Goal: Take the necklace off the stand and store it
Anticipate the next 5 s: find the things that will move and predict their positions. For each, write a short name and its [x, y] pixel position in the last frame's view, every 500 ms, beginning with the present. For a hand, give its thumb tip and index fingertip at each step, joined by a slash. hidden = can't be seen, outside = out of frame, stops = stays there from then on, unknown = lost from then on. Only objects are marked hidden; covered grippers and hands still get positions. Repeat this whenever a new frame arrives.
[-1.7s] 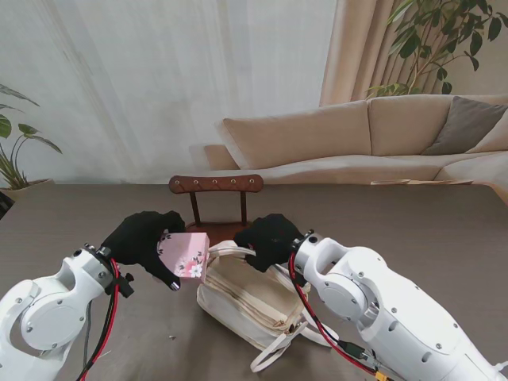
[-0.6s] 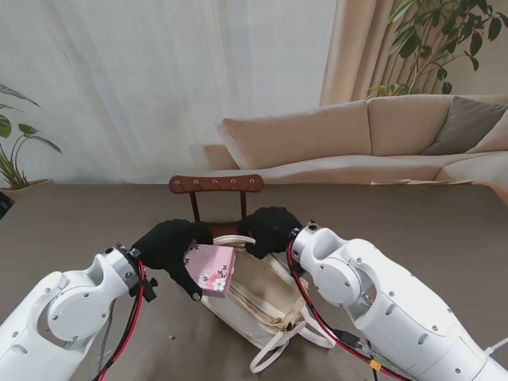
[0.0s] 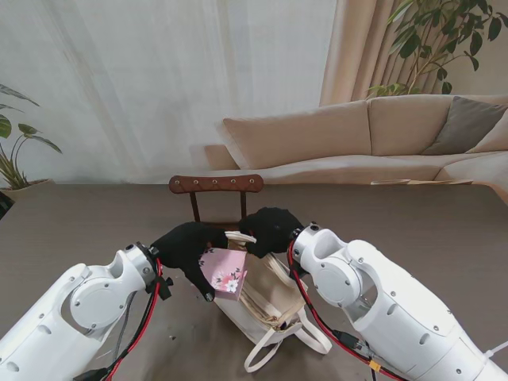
pink floral box: [221, 273] [232, 274] [239, 278] [239, 282] [242, 282] [246, 281] [246, 281] [247, 282] [252, 282] [252, 284] [250, 287]
left hand: [210, 298]/[223, 247] [219, 297]/[234, 249] [225, 298]/[240, 254] [227, 301]/[240, 258] [232, 289]/[238, 260] [238, 269]/[235, 260] [234, 267]/[231, 259] [228, 279]/[224, 270] [237, 294]/[235, 286] [240, 287]/[238, 279] [234, 287]/[232, 279]
right hand: [247, 246]/[240, 229] [249, 248]/[242, 230] [251, 248]/[243, 231] [250, 247]/[244, 230] [250, 247]/[243, 229] [250, 247]/[243, 229] [249, 248]/[241, 230] [248, 249]/[242, 233] [246, 252]/[240, 234] [243, 259]/[238, 240] [239, 272]/[235, 250]

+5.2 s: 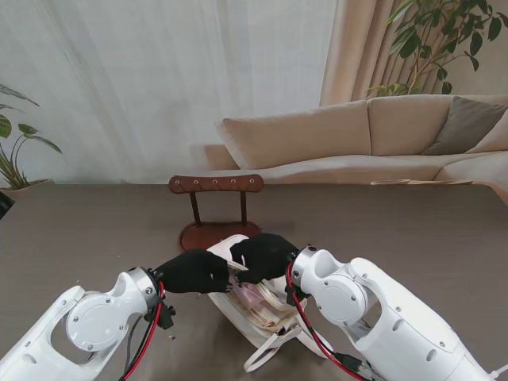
white zippered bag: [256, 291] [255, 292] [255, 292] [255, 292] [255, 293] [256, 293] [256, 294] [254, 298] [251, 302] stops
left hand: [229, 288]/[227, 279] [201, 261]/[198, 254] [198, 255]/[203, 237] [202, 259]/[214, 232] [207, 255]/[224, 231] [213, 251]/[233, 231] [214, 254]/[231, 240] [209, 263]/[221, 248] [202, 272]/[215, 256] [198, 280]/[210, 261] [198, 287]/[205, 269]
right hand: [237, 278]/[233, 256] [234, 291]/[232, 276] [240, 293]/[236, 279] [244, 296]/[237, 275] [248, 300]/[238, 276] [252, 304]/[240, 276] [255, 303]/[240, 277] [255, 310]/[241, 283] [249, 323]/[239, 283] [255, 329]/[234, 281] [268, 321]/[238, 271]

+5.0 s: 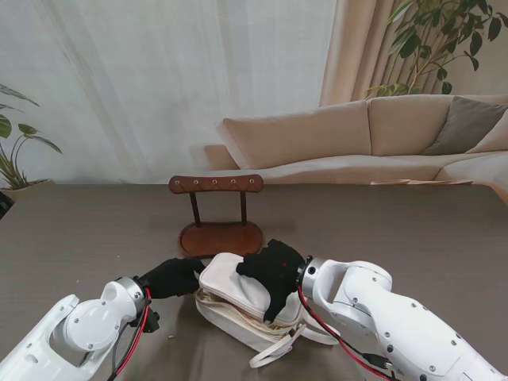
left hand: [198, 287]/[205, 269] [193, 293]/[202, 275] [190, 295]/[198, 277] [188, 297]/[195, 277] [187, 302]/[188, 288] [190, 311]/[187, 300] [184, 313]/[185, 293] [185, 308]/[190, 285] [192, 300]/[197, 278] [193, 297]/[197, 280] [190, 301]/[192, 288]
right hand: [268, 321]/[238, 271] [274, 315]/[243, 273] [259, 321]/[231, 279] [248, 323]/[221, 280] [244, 325]/[217, 283] [244, 326]/[217, 284] stops

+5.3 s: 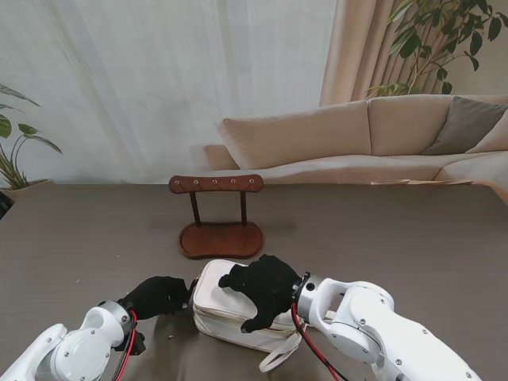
left hand: [185, 306]/[188, 294] [176, 304]/[181, 293] [177, 306]/[179, 295] [177, 306]/[178, 295] [175, 314]/[176, 302] [179, 325]/[182, 310] [190, 334]/[193, 318] [200, 343]/[204, 325] [206, 343]/[210, 324] [208, 339]/[213, 318] [211, 339]/[215, 318]
right hand: [244, 329]/[221, 285] [243, 340]/[218, 293] [241, 340]/[217, 293] [245, 340]/[220, 293] [253, 333]/[221, 292] [256, 325]/[221, 291] [254, 323]/[222, 290] [252, 321]/[223, 289] [250, 330]/[223, 290] [245, 315]/[229, 272] [258, 290]/[255, 258]

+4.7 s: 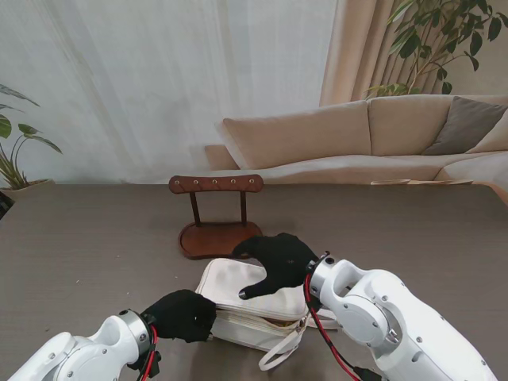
white zippered bag: [252, 306] [252, 306] [252, 304] [248, 302] [236, 303] stops
left hand: [210, 337]/[214, 316] [212, 341]/[216, 319] [210, 330]/[216, 307] [207, 308]/[214, 287] [205, 296]/[211, 274] [190, 301]/[196, 280] [181, 301]/[186, 280] [173, 299]/[175, 280] [160, 301]/[163, 282] [162, 300]/[164, 283] [166, 307]/[168, 287]
right hand: [242, 295]/[233, 255] [271, 286]/[273, 261] [274, 293]/[281, 273] [273, 309]/[280, 290] [269, 336]/[270, 316] [262, 307]/[262, 281] [234, 305]/[226, 273] [229, 310]/[214, 280] stops

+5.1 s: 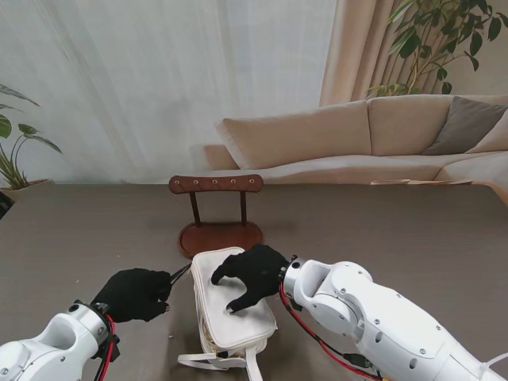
left hand: [167, 309]/[169, 287] [155, 317]/[157, 296] [182, 322]/[184, 300] [197, 332]/[200, 310] [201, 348]/[205, 325] [208, 359]/[211, 335] [207, 368]/[210, 343] [209, 372]/[212, 347] [212, 370]/[215, 346] [213, 367]/[215, 343] [205, 358]/[206, 333]
right hand: [229, 309]/[214, 282] [232, 306]/[216, 281] [226, 306]/[214, 281] [222, 312]/[211, 285] [218, 307]/[208, 284] [220, 303]/[208, 280] [221, 300]/[210, 275] [221, 298]/[212, 273] [222, 297]/[213, 272] [224, 295]/[215, 270] [224, 291]/[216, 265]

